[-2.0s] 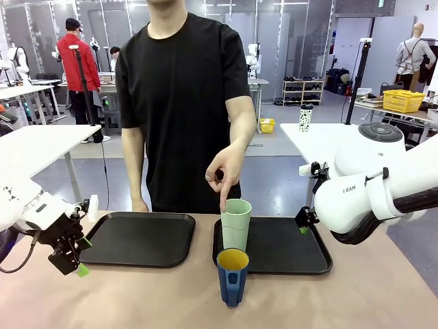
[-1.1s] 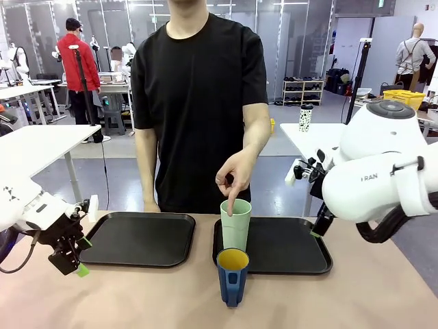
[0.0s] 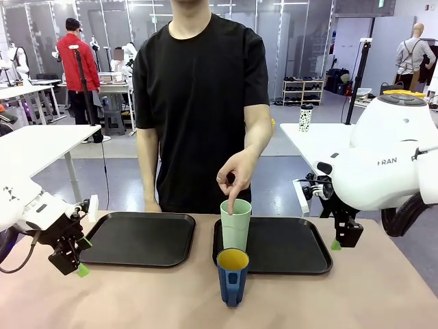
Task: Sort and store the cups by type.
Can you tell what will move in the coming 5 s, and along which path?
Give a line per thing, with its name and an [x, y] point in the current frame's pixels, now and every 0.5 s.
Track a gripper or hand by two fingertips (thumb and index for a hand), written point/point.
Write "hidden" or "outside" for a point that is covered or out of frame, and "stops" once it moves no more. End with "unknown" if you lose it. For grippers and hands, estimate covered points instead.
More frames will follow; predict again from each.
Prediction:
robot's right gripper: [324, 219]/[334, 248] [313, 236]/[324, 266] [287, 242]/[295, 272] [272, 251]/[278, 282] [264, 258]/[270, 290] [262, 255]/[267, 286] [262, 255]/[267, 286] [258, 259]/[261, 286] [248, 262]/[252, 288] [240, 258]/[246, 283] [232, 260]/[238, 286]

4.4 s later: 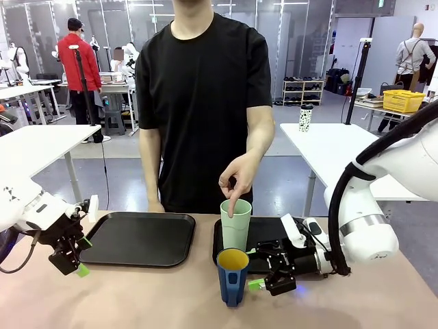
blue mug with yellow interior: [233, 276] [232, 277] [232, 277] [231, 278] [231, 277] [231, 273] [229, 267] [228, 260] [224, 259] [204, 264] [184, 262]
hand on the right: [222, 185]/[231, 217] [222, 185]/[230, 216] [222, 184]/[229, 216] [221, 184]/[229, 215] [223, 183]/[226, 209] [229, 187]/[227, 204] [239, 198]/[240, 214] [249, 210]/[253, 223] [252, 215]/[258, 226] [252, 215]/[258, 227] outside
robot's right gripper: [242, 259]/[247, 285] [233, 259]/[239, 285] [227, 263]/[233, 289] [220, 268]/[227, 294] [216, 269]/[220, 284] [218, 267]/[223, 288] [215, 251]/[219, 272] [214, 248]/[217, 269] [214, 250]/[217, 270] [193, 255]/[192, 276] [167, 240]/[161, 259]

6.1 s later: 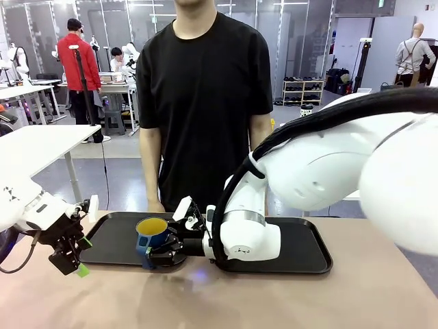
blue mug with yellow interior: [153, 242] [150, 246] [156, 240] [161, 236] [160, 238] [158, 237] stops
robot's right gripper: [148, 233]/[138, 249] [148, 236]/[136, 253] [156, 228]/[145, 244] [159, 226]/[148, 240] [159, 228]/[147, 241] [157, 227]/[144, 240] [162, 225]/[147, 242] stops

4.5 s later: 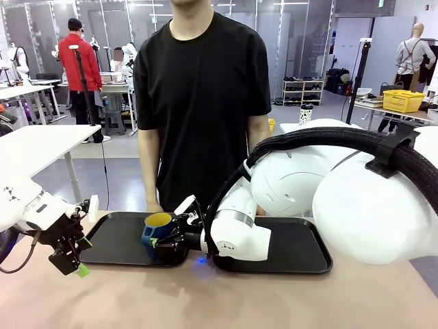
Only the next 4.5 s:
robot's right gripper: [164, 224]/[148, 240] [162, 225]/[146, 241] [168, 226]/[152, 243] [175, 226]/[158, 243] [183, 224]/[166, 240] [179, 230]/[162, 246] [182, 239]/[164, 257] [195, 266]/[176, 293] [237, 281]/[225, 317] [237, 284]/[227, 320]

